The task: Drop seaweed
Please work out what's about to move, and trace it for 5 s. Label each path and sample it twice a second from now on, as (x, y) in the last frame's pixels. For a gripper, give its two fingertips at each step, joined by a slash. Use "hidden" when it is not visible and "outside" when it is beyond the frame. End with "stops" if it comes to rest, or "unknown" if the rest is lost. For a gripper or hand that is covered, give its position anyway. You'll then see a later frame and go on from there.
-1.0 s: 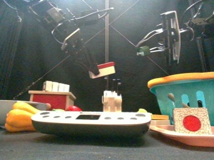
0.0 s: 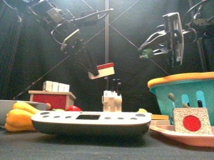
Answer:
red and white sushi block: (101, 71) (101, 71) (101, 72) (100, 72) (100, 73) (111, 65) (122, 58) (129, 54) (135, 52) (141, 50) (143, 50)
left gripper: (97, 75)/(92, 72) (96, 75)/(92, 73) (96, 76)/(92, 73) (96, 76)/(91, 73) (96, 76)/(91, 74) (107, 69)/(102, 68) (118, 61)/(112, 62) (126, 56)/(120, 58) (133, 54)/(126, 56) (139, 52)/(132, 54) (140, 51)/(134, 54)
right gripper: (139, 50)/(140, 57) (146, 58)/(149, 65) (154, 66)/(157, 72) (161, 75)/(166, 80) (161, 73)/(169, 78) (158, 56)/(160, 65) (156, 39)/(152, 52) (154, 33)/(148, 47) (152, 34)/(148, 47) (150, 36)/(148, 46) (148, 39)/(149, 47)

